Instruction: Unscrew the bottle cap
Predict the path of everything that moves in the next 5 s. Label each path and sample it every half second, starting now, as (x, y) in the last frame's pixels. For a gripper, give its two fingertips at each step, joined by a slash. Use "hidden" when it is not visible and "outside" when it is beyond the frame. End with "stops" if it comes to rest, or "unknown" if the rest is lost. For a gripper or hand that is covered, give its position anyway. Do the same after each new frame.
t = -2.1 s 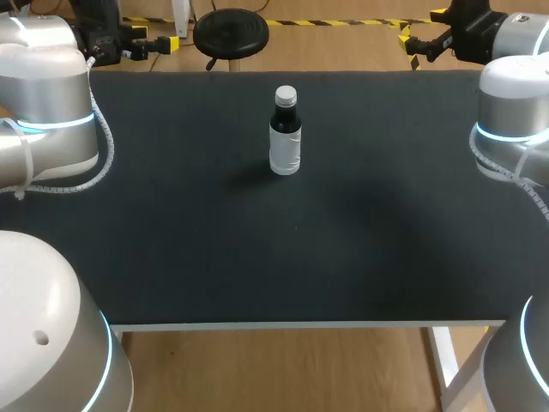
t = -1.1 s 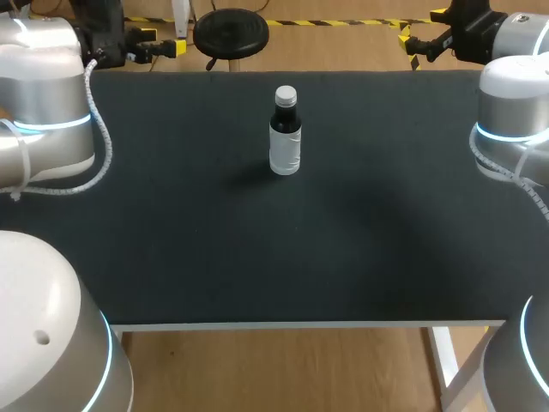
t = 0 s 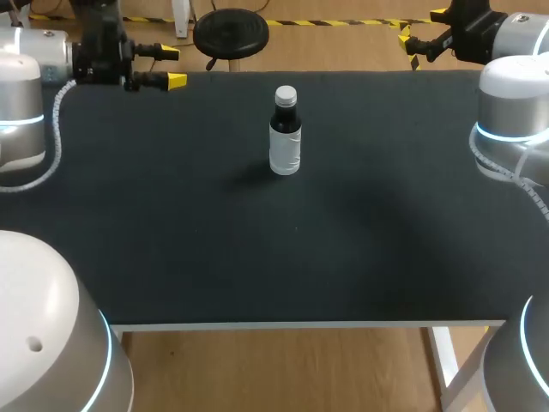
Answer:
robot's left gripper: (179, 51)/(186, 73) (180, 52)/(187, 73) (199, 63)/(203, 88) (226, 78)/(225, 105) (250, 82)/(248, 108) (269, 85)/(264, 111) (284, 89)/(277, 115) (293, 90)/(285, 116) (297, 92)/(289, 117) (302, 93)/(292, 118) (301, 97)/(294, 114)

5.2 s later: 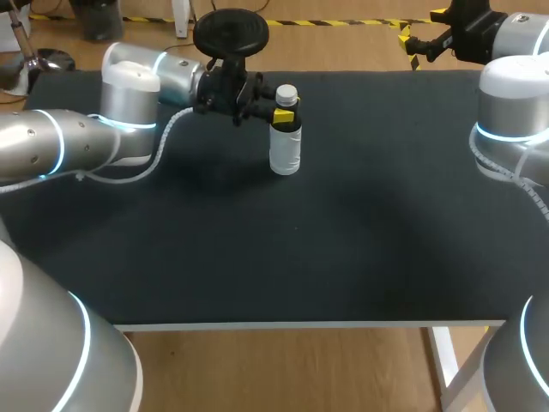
robot's right gripper: (400, 37)/(428, 15) (400, 37)/(428, 15) (400, 37)/(428, 15) (400, 37)/(428, 15) (400, 37)/(428, 15) (388, 35)/(412, 13) (362, 50)/(381, 28) (332, 69)/(348, 46) (321, 77)/(334, 54) (321, 77)/(334, 54) (311, 85)/(324, 61)

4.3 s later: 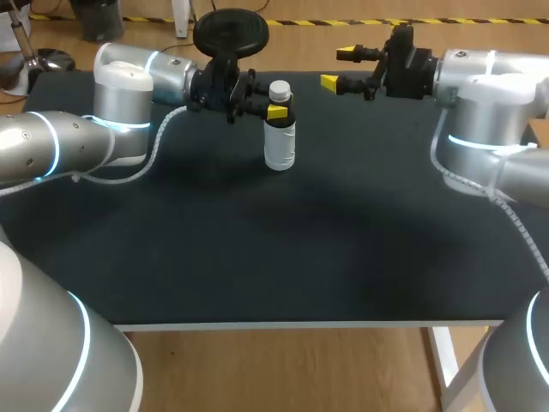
robot's right gripper: (321, 77)/(334, 54) (316, 80)/(328, 55) (296, 92)/(311, 68) (279, 94)/(295, 70) (269, 97)/(288, 71) (263, 93)/(286, 70) (258, 93)/(284, 73) (256, 93)/(283, 74) (254, 93)/(283, 76) (260, 89)/(278, 79) (265, 87)/(278, 80)

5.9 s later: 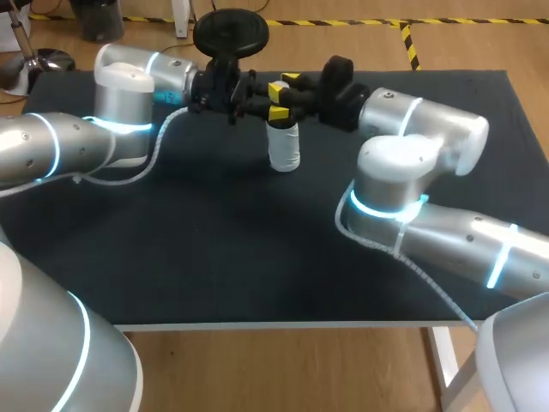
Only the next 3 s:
white bottle cap: (280, 90) (284, 91) (284, 91) (283, 90) (283, 85) (285, 77) (286, 72)
robot's right gripper: (270, 86)/(280, 78) (278, 89)/(284, 80) (276, 89)/(277, 79) (279, 91)/(275, 81) (283, 90)/(275, 82) (286, 80)/(276, 73) (297, 67)/(289, 60)

